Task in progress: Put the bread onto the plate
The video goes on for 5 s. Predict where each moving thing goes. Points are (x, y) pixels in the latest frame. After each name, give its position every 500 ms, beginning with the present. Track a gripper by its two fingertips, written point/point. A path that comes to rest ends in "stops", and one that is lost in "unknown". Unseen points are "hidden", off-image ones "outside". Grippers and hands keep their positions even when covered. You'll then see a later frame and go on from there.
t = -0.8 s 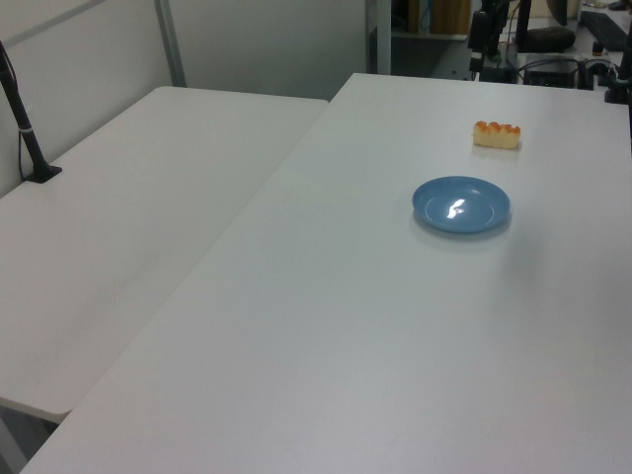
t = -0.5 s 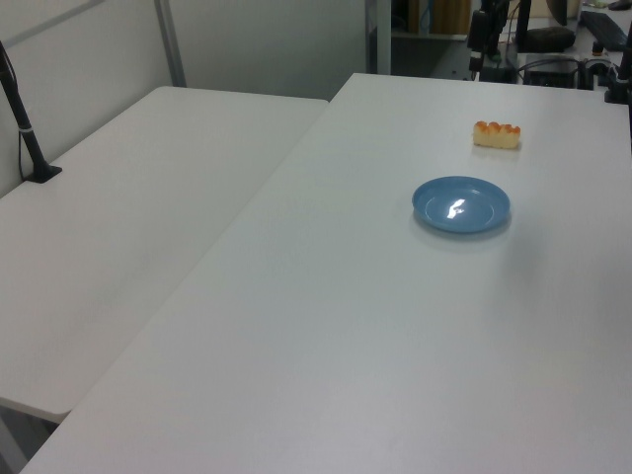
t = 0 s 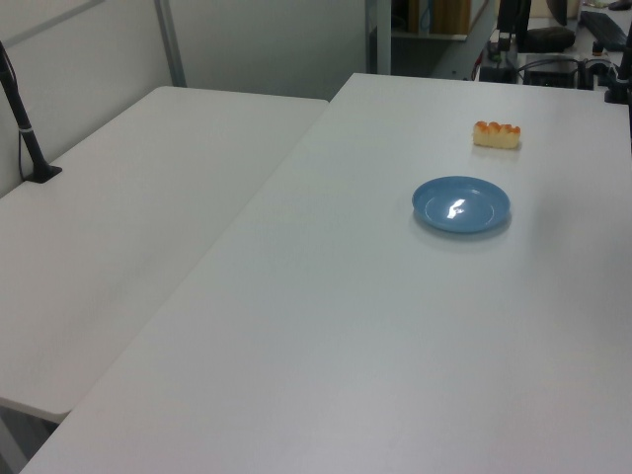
bread loaf: (497, 135) (497, 135) (497, 135) (497, 135) (496, 135) (491, 129) (461, 139) (458, 171) (461, 193) (461, 199) (461, 199)
gripper: (512, 33)/(504, 50) (516, 41)/(505, 58) (511, 80)/(502, 96) (504, 116)/(492, 131) (501, 128)/(495, 137) (496, 123)/(493, 129) (457, 123)/(452, 128) (467, 168)/(462, 176) (465, 182)/(458, 192) (466, 164)/(450, 182) (485, 63)/(458, 75)

